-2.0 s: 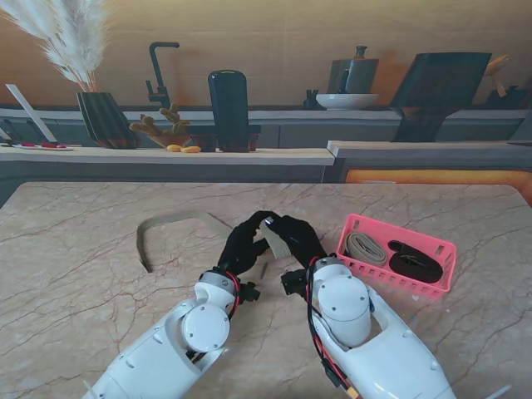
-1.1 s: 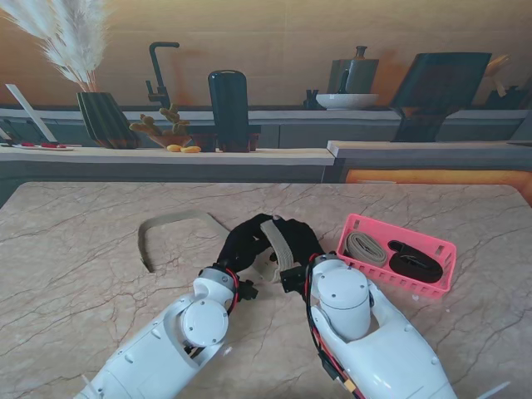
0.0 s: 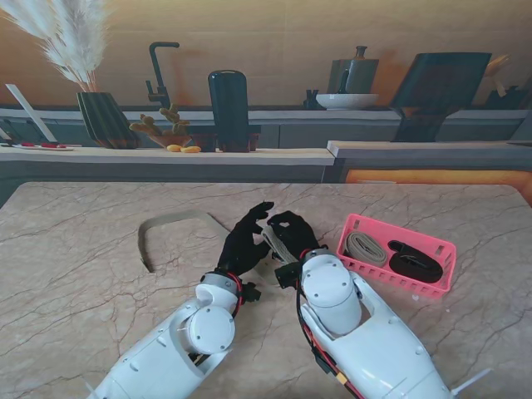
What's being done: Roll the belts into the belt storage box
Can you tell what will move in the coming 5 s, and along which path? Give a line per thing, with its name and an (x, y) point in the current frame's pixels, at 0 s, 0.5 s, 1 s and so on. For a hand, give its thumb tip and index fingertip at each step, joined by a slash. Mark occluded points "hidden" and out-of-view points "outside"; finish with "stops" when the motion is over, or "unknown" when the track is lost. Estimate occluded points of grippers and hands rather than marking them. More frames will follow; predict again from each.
left hand: (269, 244)/(273, 204) (273, 244)/(283, 209) (269, 241)/(275, 219) (265, 244)/(275, 231) (262, 247)/(272, 236) (262, 250)/(266, 232) (260, 248)/(261, 228) (255, 244)/(257, 224) stops
right hand: (276, 248)/(268, 221) (278, 249)/(268, 220) (279, 248)/(269, 224) (281, 243)/(274, 214) (279, 227)/(275, 203) (279, 234)/(273, 206) (275, 257)/(266, 223) (264, 272)/(256, 232) (263, 259)/(255, 230) (263, 255)/(255, 228) (266, 254)/(258, 228)

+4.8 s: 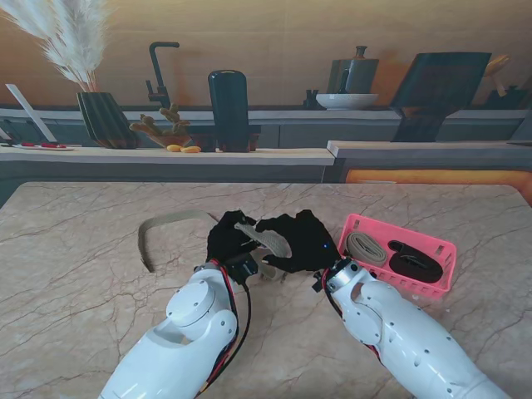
left hand: (257, 244)/(255, 224) (260, 245)/(258, 224) (266, 245)/(261, 224) (268, 238)/(262, 218) (268, 236)/(262, 217) (263, 238)/(254, 216) (257, 239)/(250, 213) (257, 238)/(255, 215) (259, 237)/(261, 219) (261, 236)/(262, 217) (262, 235)/(261, 212)
right hand: (263, 259)/(256, 228) (269, 248)/(260, 228) (273, 236)/(266, 222) (274, 226)/(270, 214) (272, 223)/(269, 212) (272, 223)/(269, 211) (272, 224)/(268, 212) (270, 227)/(266, 215) (268, 231)/(263, 218) (266, 233)/(263, 215) (263, 234)/(263, 211)

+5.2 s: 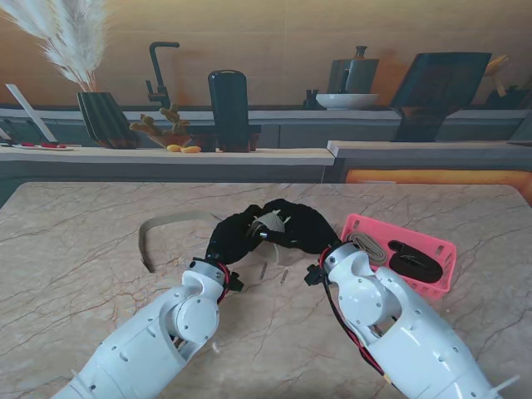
left hand: (263, 235)/(261, 210) (266, 237)/(265, 214) (266, 242)/(267, 215) (262, 245)/(265, 217) (260, 246)/(263, 217) (259, 244)/(265, 216) (268, 245)/(266, 217) (274, 244)/(267, 217) (277, 241)/(269, 217) (278, 240)/(269, 216) (279, 248)/(267, 224)
right hand: (262, 234)/(263, 209) (273, 227)/(275, 196) (265, 240)/(272, 211) (256, 253)/(267, 216) (251, 258)/(266, 216) (251, 255)/(268, 218) (250, 237)/(260, 214) (254, 227)/(259, 212) (258, 222)/(261, 210) stops

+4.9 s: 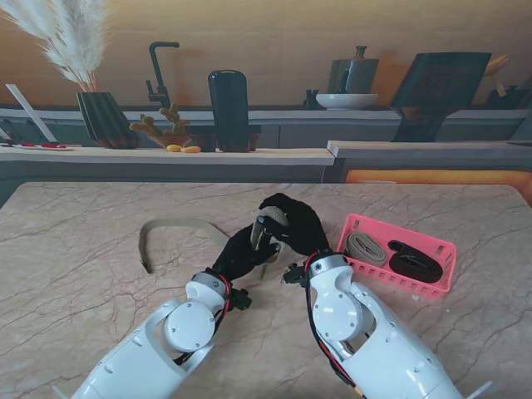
grey woven belt: (221, 235) (220, 236) (220, 236) (219, 237) (218, 237) (219, 238) (221, 239) (221, 239) (221, 241) (224, 246) (227, 251)
left hand: (278, 246)/(267, 223) (284, 257)/(265, 233) (286, 257)/(266, 233) (281, 253)/(264, 231) (275, 249)/(263, 229) (279, 248)/(267, 228) (281, 246)/(270, 225) (282, 244)/(271, 222) (276, 250)/(270, 221) (280, 257)/(272, 232) (285, 264)/(276, 242)
right hand: (258, 219)/(259, 207) (254, 220)/(254, 209) (253, 220)/(253, 209) (249, 222)/(249, 210) (246, 224)/(246, 212) (254, 232)/(253, 215) (264, 236)/(263, 216) (269, 233)/(268, 215) (267, 246)/(265, 218) (280, 251)/(268, 217) (288, 252)/(269, 224)

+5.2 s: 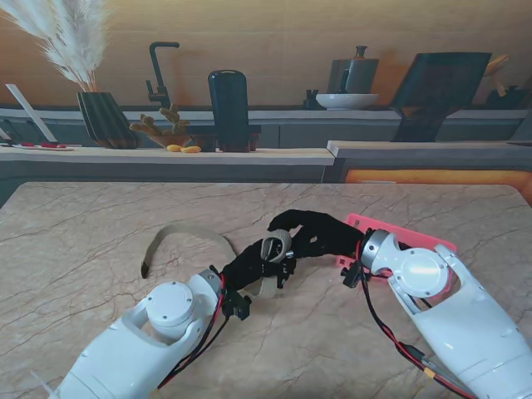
grey woven belt: (228, 253) (229, 255) (230, 252) (232, 248) (233, 246) (232, 245) (231, 243) (228, 242) (230, 247) stops
left hand: (285, 268)/(277, 244) (289, 275)/(278, 247) (292, 262)/(281, 236) (279, 249)/(276, 226) (278, 247)/(274, 228) (280, 250)/(271, 230) (280, 246)/(270, 232) (272, 238)/(261, 231) (272, 236)/(264, 236) (271, 232)/(265, 229) (268, 227)/(264, 220)
right hand: (288, 254)/(269, 229) (282, 254)/(269, 238) (284, 246)/(276, 229) (287, 236)/(286, 217) (285, 230)/(288, 210) (280, 226)/(289, 205) (278, 220)/(283, 201) (285, 219)/(282, 190) (282, 230)/(271, 200) (281, 227)/(272, 202) (280, 221)/(277, 202)

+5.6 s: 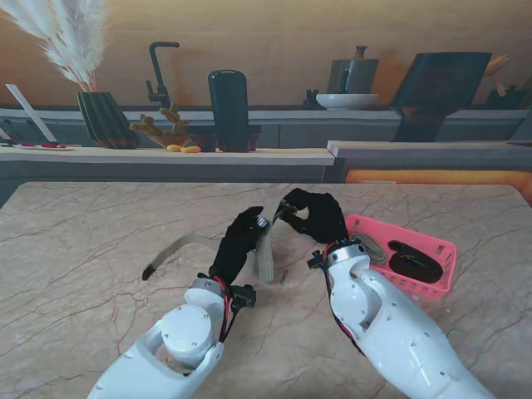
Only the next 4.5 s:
grey woven belt: (232, 242) (229, 238) (227, 240) (225, 243) (227, 242) (233, 249) (235, 254) (236, 258) (236, 255) (240, 246)
left hand: (265, 221)/(263, 209) (275, 231)/(259, 208) (275, 231)/(258, 213) (270, 226)/(258, 215) (269, 226)/(260, 218) (277, 241)/(263, 226) (278, 249)/(264, 235) (278, 249)/(265, 238) (273, 239)/(261, 230) (262, 232)/(263, 216)
right hand: (280, 214)/(283, 201) (270, 215)/(274, 201) (259, 232)/(263, 211) (257, 247)/(260, 222) (266, 245)/(270, 225) (288, 236)/(275, 208) (278, 241)/(254, 217) (274, 246)/(254, 234) (272, 244)/(258, 230) (283, 224)/(277, 211)

